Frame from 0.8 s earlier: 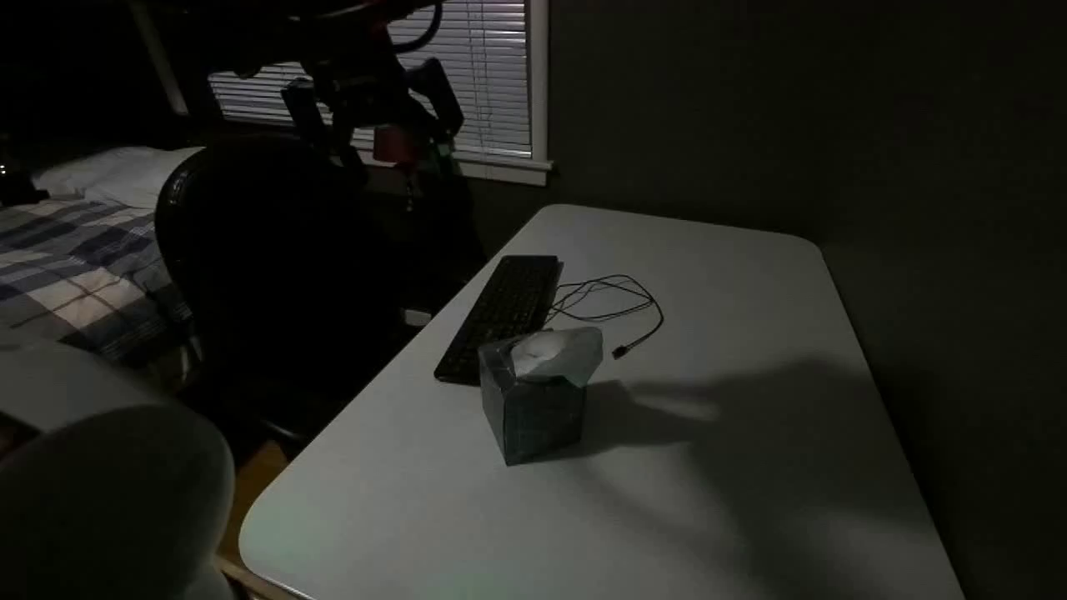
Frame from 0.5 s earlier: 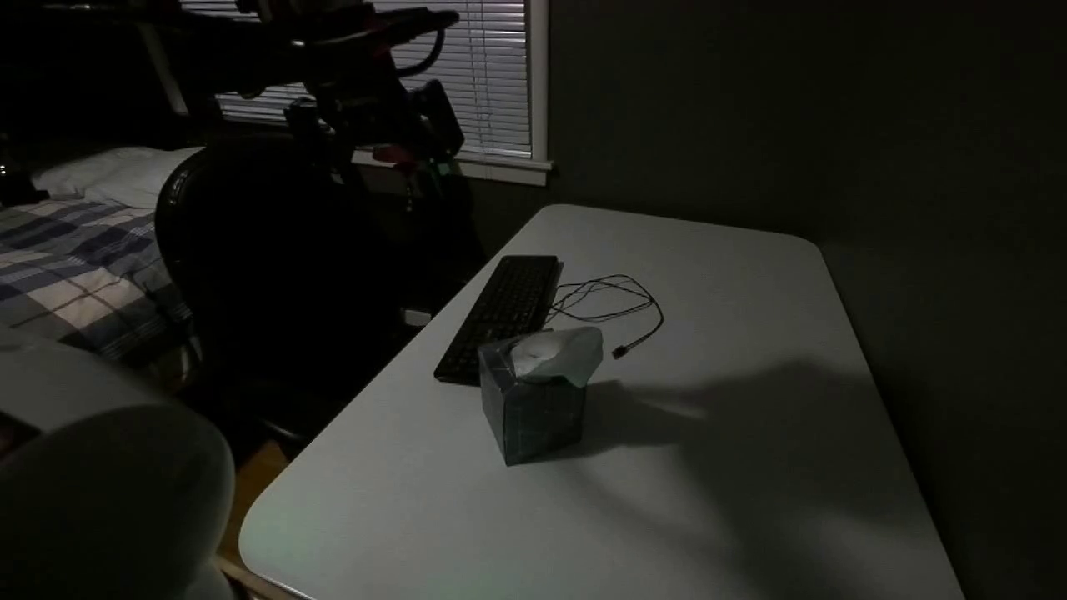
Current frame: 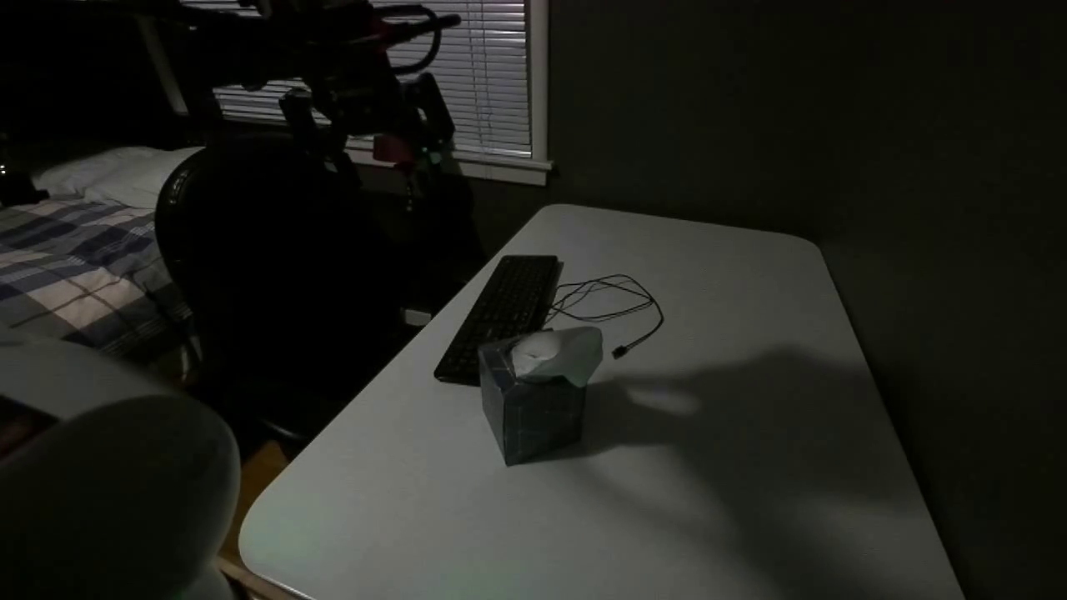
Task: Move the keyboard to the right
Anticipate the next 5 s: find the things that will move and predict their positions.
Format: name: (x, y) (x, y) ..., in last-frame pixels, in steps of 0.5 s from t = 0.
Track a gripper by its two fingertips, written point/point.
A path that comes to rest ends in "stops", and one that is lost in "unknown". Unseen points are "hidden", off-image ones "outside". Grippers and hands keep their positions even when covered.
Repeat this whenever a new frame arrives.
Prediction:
gripper: (439, 184)/(364, 191) (434, 226)/(371, 227) (483, 259)/(429, 258) (527, 293)/(478, 290) (542, 307)/(495, 301) (546, 325)/(500, 317) (545, 337)/(501, 325) (535, 342)/(492, 327) (531, 342)/(494, 328) (530, 342)/(503, 330) (529, 342)/(504, 331)

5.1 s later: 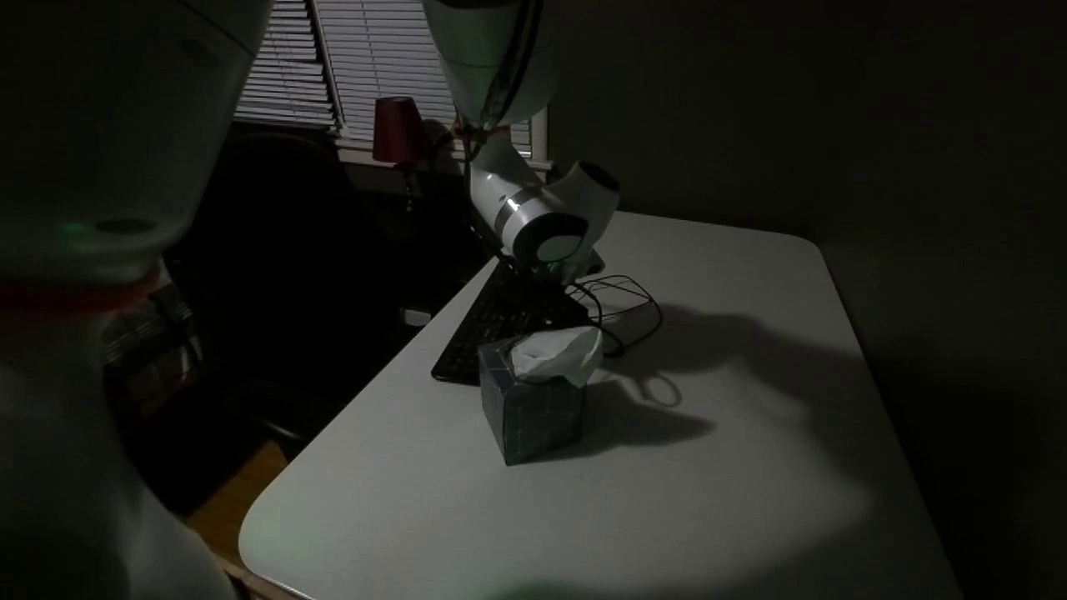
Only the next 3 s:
black wired keyboard: (502, 315) (514, 304) (531, 293) (568, 284) (591, 303) (607, 315) (607, 315)
gripper: (529, 342)/(505, 331) (534, 337)/(509, 326) (559, 311)/(535, 301) (608, 297)/(584, 285) (658, 318)/(633, 306) (676, 329)/(648, 316) (650, 268)/(602, 265)

